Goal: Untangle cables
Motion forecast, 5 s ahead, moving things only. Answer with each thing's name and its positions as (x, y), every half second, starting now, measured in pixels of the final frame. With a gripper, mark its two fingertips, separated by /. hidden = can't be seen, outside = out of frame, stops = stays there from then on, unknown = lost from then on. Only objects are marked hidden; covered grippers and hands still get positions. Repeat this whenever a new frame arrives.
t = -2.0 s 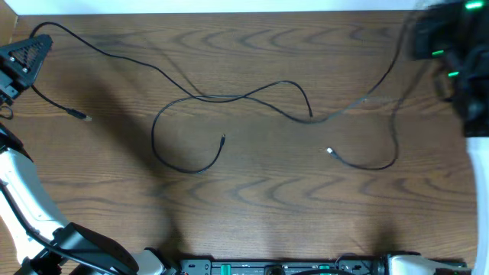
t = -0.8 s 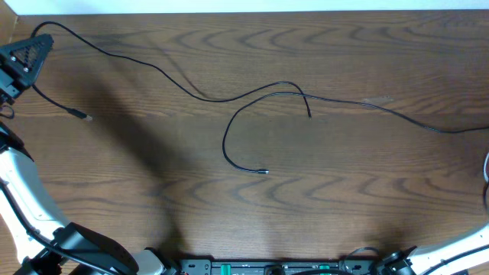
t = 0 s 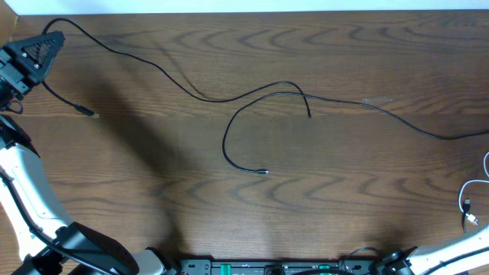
black USB cable: (166, 75) (166, 75) (166, 75) (166, 75) (168, 77) (168, 78) (164, 92) (168, 86) stops
black cable with silver plugs: (380, 110) (380, 110) (380, 110) (380, 110) (380, 110) (380, 110) (380, 130) (448, 146) (480, 169) (475, 171) (462, 157)
robot's right gripper: outside outside (355, 93)/(383, 83) (327, 100)/(341, 77) (308, 99)/(319, 78) (300, 109)/(309, 93) (304, 108)/(304, 108) (384, 31)/(384, 31) outside outside outside

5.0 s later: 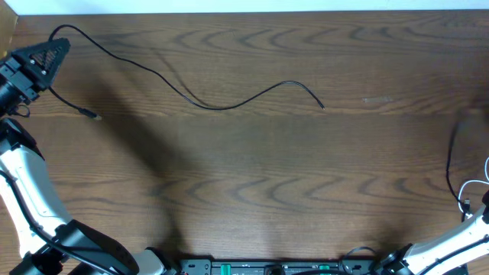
black USB cable: (170, 84) (170, 84) (170, 84) (171, 85) (178, 87) (199, 97) (215, 97) (223, 94) (224, 91) stops
black cable with silver plugs: (462, 157) (462, 150) (462, 149) (462, 149) (462, 149) (462, 149) (463, 148) (469, 145) (483, 142) (476, 196) (474, 210)
white cable: (473, 186) (473, 186) hidden hidden hidden hidden hidden hidden (473, 189) (474, 197) (474, 199)
robot's left gripper: (69, 45)/(69, 45) (69, 45)/(69, 45) (69, 45)/(69, 45) (69, 45)/(69, 45) (98, 40)/(98, 41) (165, 50)/(165, 50) (195, 63)/(196, 63) (223, 78)/(224, 78) (228, 92)/(229, 92) (218, 96)/(219, 96) (215, 98)/(216, 98)
robot's right gripper: outside (484, 137)/(485, 173) (455, 142)/(455, 142) (409, 166)/(409, 166) (403, 178)/(403, 178) (416, 184)/(416, 184) (441, 191)/(441, 191) (476, 168)/(476, 168) outside outside outside

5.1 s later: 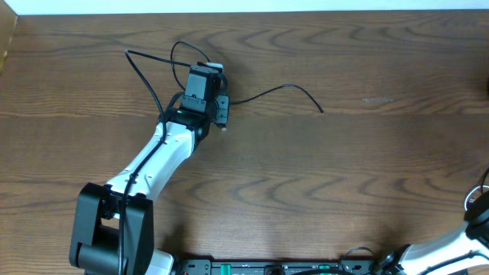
black cable with silver plugs: (474, 210) (474, 210) (474, 210) (474, 210) (474, 210) (475, 208) (479, 186) (485, 149) (480, 138) (474, 134) (472, 134)
white cable: (474, 199) (474, 199) hidden (474, 199) (474, 199) (474, 199) (476, 197) (481, 195) (479, 182) (475, 166) (474, 163)
robot's left gripper: (215, 98)/(216, 98) (215, 113)/(216, 113) (216, 116)/(218, 116) stops
robot's right gripper: outside outside (484, 221)/(482, 232) outside (485, 260)/(485, 260) outside outside outside outside outside outside

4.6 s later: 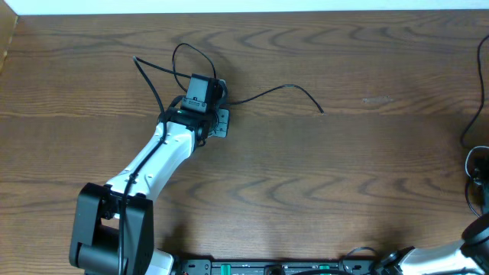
black USB cable: (225, 89) (228, 89) (232, 89) (252, 89) (271, 99) (274, 101) (272, 101) (272, 100) (273, 101) (297, 97) (343, 83)
robot's left gripper: (217, 118)/(218, 118) (216, 118)/(218, 119) (224, 117)/(225, 117) (261, 71)/(262, 72) (269, 49)/(270, 50) (270, 50)/(271, 51) (271, 51)/(271, 52) (272, 53)/(272, 54) (273, 55)/(273, 56) (272, 58)/(274, 61) (258, 70)/(268, 75)
robot's right gripper: (487, 171)/outside outside (369, 97)/(400, 105) (338, 109)/(371, 109) (302, 103)/(330, 92) (246, 93)/(269, 64) (236, 82)/(256, 58) (245, 63)/(267, 47) (248, 42)/(263, 33) (276, 30)/(276, 30) outside

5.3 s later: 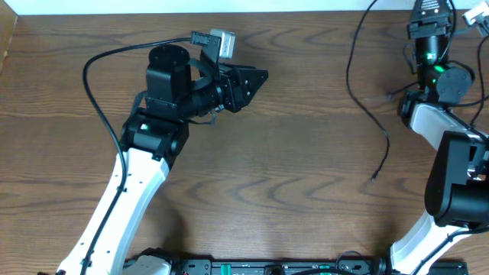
black USB cable: (359, 76) (353, 103) (367, 164) (406, 156) (444, 148) (476, 144) (480, 158) (468, 151) (465, 145) stops
robot's left gripper: (257, 70)/(267, 74) (263, 74)/(272, 78) (262, 75)/(272, 79) (262, 77)/(272, 81) (262, 77)/(272, 81) (261, 81)/(271, 84) (261, 82)/(271, 86) stops
robot's right gripper: outside (378, 26)/(378, 26) (379, 98)/(379, 98) (413, 96)/(413, 96) outside outside outside outside outside (442, 92)/(457, 126) (435, 85)/(469, 115)

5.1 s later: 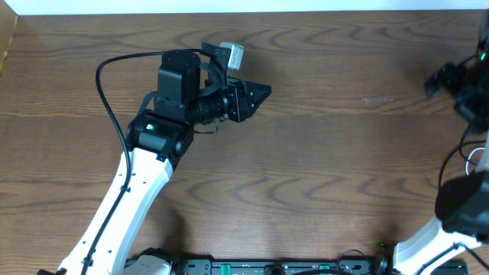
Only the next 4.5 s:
black USB cable: (465, 144) (465, 144) (465, 144) (465, 144) (465, 144) (465, 144) (465, 144) (463, 144) (459, 148) (456, 152)
robot's right gripper: (432, 103)/(467, 134) (418, 173)/(453, 207) (415, 187)/(441, 224) (430, 202)/(446, 240) (429, 211)/(445, 246) (432, 211)/(444, 238) (434, 205)/(442, 230) (432, 203)/(439, 229) (406, 195)/(422, 231) (409, 213)/(409, 216)

